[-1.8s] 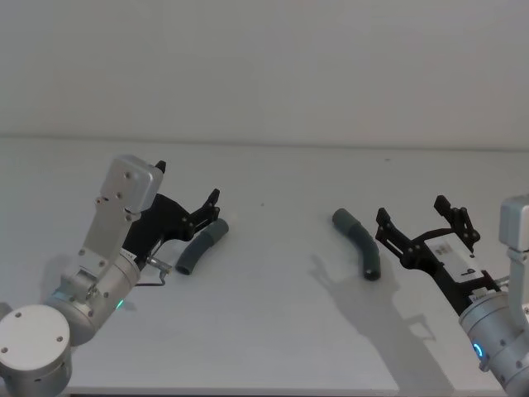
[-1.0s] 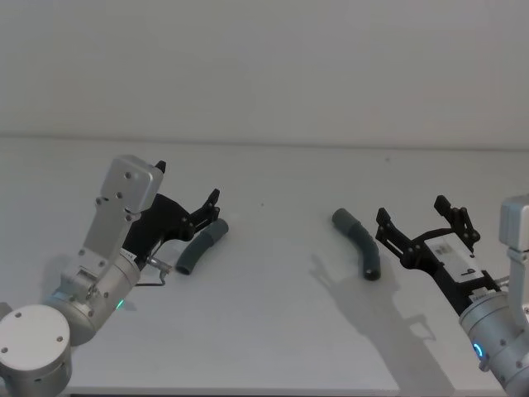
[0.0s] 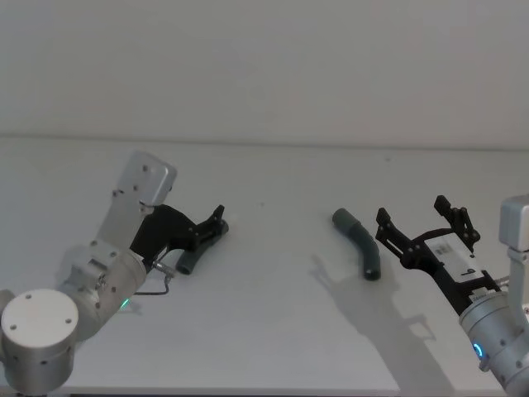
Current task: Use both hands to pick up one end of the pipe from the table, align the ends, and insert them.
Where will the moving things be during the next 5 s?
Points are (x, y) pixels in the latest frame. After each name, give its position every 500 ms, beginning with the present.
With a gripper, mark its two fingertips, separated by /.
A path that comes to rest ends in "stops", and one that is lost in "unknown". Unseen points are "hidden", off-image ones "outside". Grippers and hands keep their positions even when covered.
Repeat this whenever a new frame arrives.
gray hose with white connector: (204, 243) (204, 243) (204, 243) (204, 243) (204, 242) (200, 235) (200, 235) (201, 236) (199, 235) stops
robot's left gripper: (170, 178)/(219, 206) (172, 197)/(217, 225) (174, 203)/(216, 230) (179, 203)/(219, 230) (176, 204)/(215, 230) (179, 206)/(217, 232) (180, 210)/(217, 237) (180, 213)/(217, 239) (185, 217)/(213, 236) (186, 218)/(211, 235) (188, 220)/(208, 234)

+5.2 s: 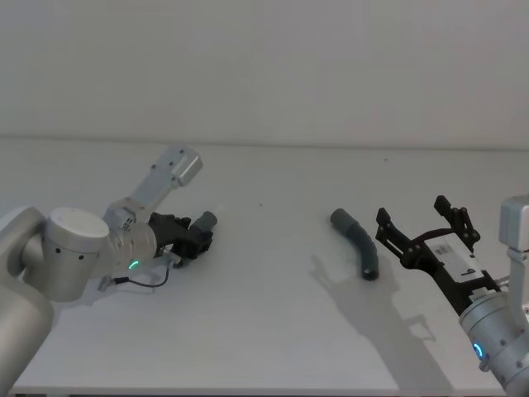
robot's right gripper: (384, 216)/(439, 203) (384, 216)/(439, 203) (370, 220)/(423, 204) (355, 220)/(404, 201) (352, 218)/(399, 200) (349, 225)/(394, 207) (346, 234)/(389, 217) (344, 243)/(387, 226) (339, 248)/(381, 231) (337, 255)/(377, 237) (339, 255)/(375, 239)

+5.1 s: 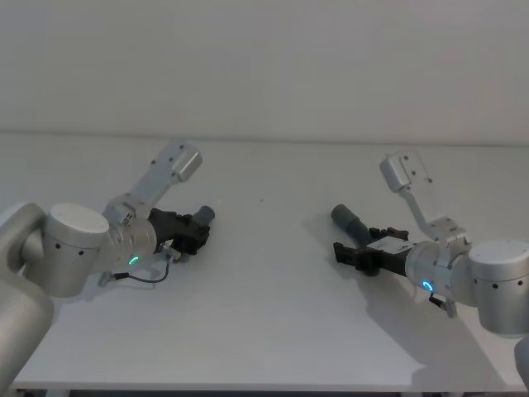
gray hose with white connector: (194, 232) (194, 234) (194, 235) (197, 230) (213, 198) (225, 182) (229, 196) (235, 213) (241, 223) (247, 232) (251, 235)
gray hose with socket end: (360, 237) (354, 244) (353, 245) (355, 240) (367, 219) (373, 224) (373, 243) (374, 259) (372, 259) (369, 255) (365, 253)
robot's left gripper: (191, 222)/(204, 232) (191, 222)/(204, 232) (191, 222)/(204, 232) (192, 219)/(206, 229) (210, 185)/(224, 197) (226, 162)/(240, 175) (227, 186)/(239, 200) (238, 201)/(247, 217) (246, 211)/(252, 229) (252, 220)/(257, 239) (257, 224)/(261, 244)
robot's right gripper: (340, 255)/(373, 240) (350, 251)/(364, 244) (352, 250)/(364, 245) (353, 249)/(365, 244) (365, 223)/(377, 216) (372, 226)/(382, 217) (376, 257)/(383, 244) (377, 270)/(383, 255) (375, 265)/(381, 251) (371, 264)/(377, 250) (366, 263)/(372, 250)

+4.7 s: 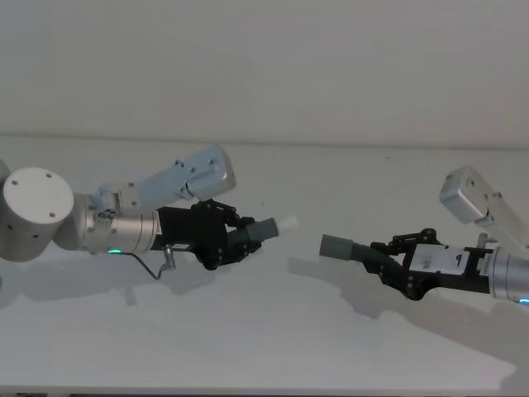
gray hose with white connector: (249, 234) (253, 236) (257, 232) (260, 237) (261, 241) (261, 245) (260, 248) (252, 251) (244, 255) stops
gray hose with socket end: (368, 255) (363, 252) (360, 247) (359, 249) (358, 245) (354, 247) (350, 249) (345, 249) (340, 250) (336, 252) (332, 254)
robot's left gripper: (254, 222)/(258, 241) (258, 225)/(262, 244) (262, 226)/(266, 245) (265, 229)/(269, 249) (266, 234)/(271, 254) (267, 236)/(272, 255) (266, 237)/(270, 256) (257, 242)/(260, 261) (251, 243)/(253, 263) stops
robot's right gripper: (369, 264)/(375, 250) (365, 262)/(371, 249) (363, 261)/(369, 248) (360, 262)/(366, 249) (360, 258)/(366, 246) (360, 253)/(366, 240) (352, 258)/(357, 245) (348, 257)/(353, 244) (340, 257)/(346, 244) (333, 261)/(338, 248) (330, 260)/(335, 248)

